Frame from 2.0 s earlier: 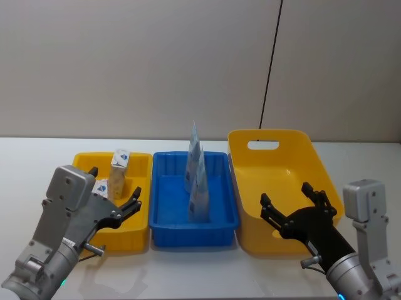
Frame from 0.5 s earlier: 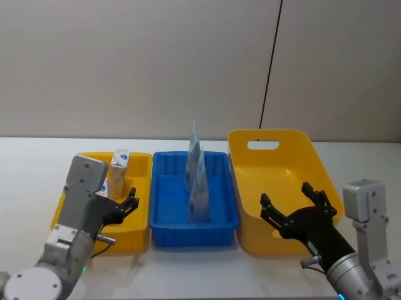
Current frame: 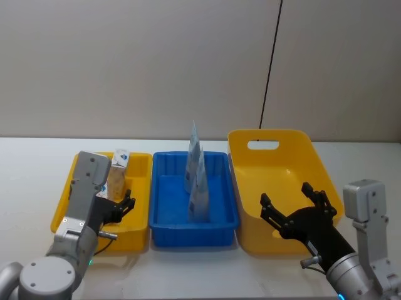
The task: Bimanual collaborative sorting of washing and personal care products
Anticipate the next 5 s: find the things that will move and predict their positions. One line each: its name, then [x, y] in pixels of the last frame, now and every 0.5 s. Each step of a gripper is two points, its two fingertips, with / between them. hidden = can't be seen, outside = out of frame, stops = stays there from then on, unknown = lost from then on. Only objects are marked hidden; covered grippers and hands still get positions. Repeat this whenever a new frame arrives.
pink and white soap box: [100, 202] [100, 202] [100, 202] [100, 202] [100, 202] [100, 202] [100, 202] [98, 202] [99, 192] [102, 175] [104, 157]
left gripper: [75, 184]/[128, 191] [67, 189]/[123, 193] [69, 189]/[122, 192] [70, 191]/[122, 194] [72, 194]/[124, 196] [73, 195]/[124, 198] [79, 197]/[120, 196] [84, 198]/[112, 194] [84, 187]/[110, 184] [85, 170]/[111, 167] [86, 152]/[113, 151]

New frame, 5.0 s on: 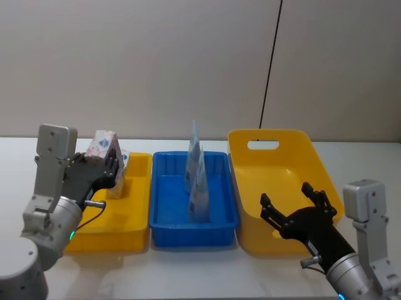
pink and white soap box: [104, 157] [120, 172] [137, 186] [153, 201] [190, 216] [211, 227] [207, 238] [199, 245] [195, 247] stops
left gripper: [86, 152]/[113, 151] [103, 162]/[129, 167] [120, 172]/[145, 184] [137, 182]/[160, 201] [174, 197]/[195, 218] [195, 208]/[216, 231] [192, 218]/[211, 242] [183, 224]/[202, 250] [180, 226]/[199, 252] stops
right gripper: [264, 196]/[305, 184] [264, 196]/[305, 184] [264, 196]/[305, 184] [264, 196]/[305, 184] [264, 196]/[305, 184] [264, 196]/[305, 184] [264, 196]/[305, 184] [264, 196]/[305, 184] [261, 194]/[302, 182] [251, 193]/[287, 176] [241, 199]/[271, 175]

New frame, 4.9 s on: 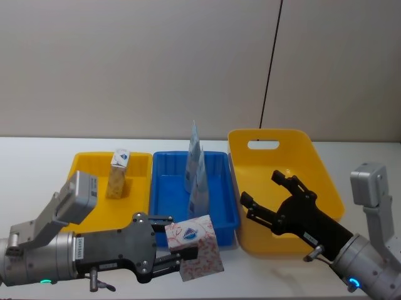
right gripper: [242, 196]/[274, 174] [237, 212]/[259, 181] [234, 236]/[246, 198] [238, 263]/[238, 218] [239, 278]/[230, 230] [234, 277]/[222, 228] [229, 277]/[214, 228] [218, 274]/[205, 226] [208, 270]/[198, 222] [200, 274]/[195, 227] [189, 264]/[194, 235]

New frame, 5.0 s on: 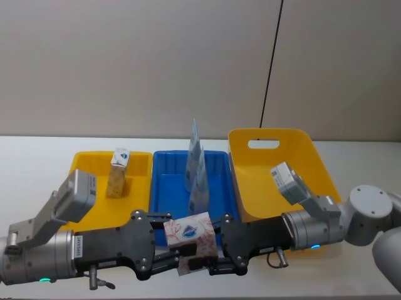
pink and white soap box: [192, 244] [190, 239] [202, 232] [233, 228] [264, 212] [288, 191] [299, 174] [295, 161] [292, 148] [276, 141] [268, 151]
left gripper: [178, 224]/[196, 249] [184, 220]/[199, 258] [187, 216]/[199, 268] stops
right gripper: [189, 264]/[194, 235] [189, 259]/[193, 231] [199, 254]/[208, 226] [228, 249]/[240, 224] [257, 231]/[271, 210] [278, 207]/[296, 190] [288, 187]/[309, 174] [285, 174]/[305, 164] [283, 160]/[302, 154] [267, 151]/[286, 148] [262, 143]/[287, 139]

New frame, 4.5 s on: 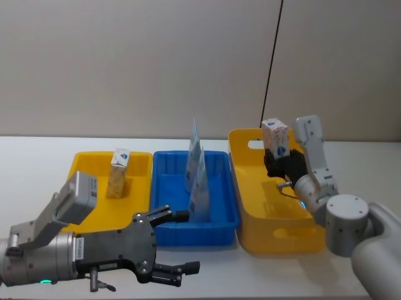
pink and white soap box: [276, 141] [268, 151] [261, 161] [255, 169] stops
right gripper: [267, 151]/[286, 148] [262, 143]/[287, 139] [256, 136]/[287, 131] [251, 127]/[288, 121] [242, 133]/[279, 126] [232, 158]/[270, 148] [223, 177]/[261, 165] [211, 188]/[249, 174] [198, 187]/[235, 173] [189, 184]/[224, 169] [184, 180]/[219, 166]

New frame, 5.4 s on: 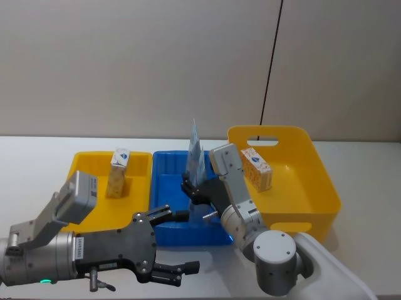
light blue refill pouch: [199, 190] [200, 188] [202, 187] [201, 170] [215, 142] [246, 130] [272, 137] [287, 158] [299, 181] [304, 189] [307, 193]
right gripper: [185, 175]/[217, 163] [191, 170]/[211, 163] [196, 165]/[205, 162] [200, 148]/[206, 146] [217, 119]/[222, 118] [250, 105]/[256, 104] [274, 111]/[280, 110] [282, 128]/[290, 126] [286, 148]/[298, 143] [280, 143]/[300, 136] [272, 133]/[301, 123]

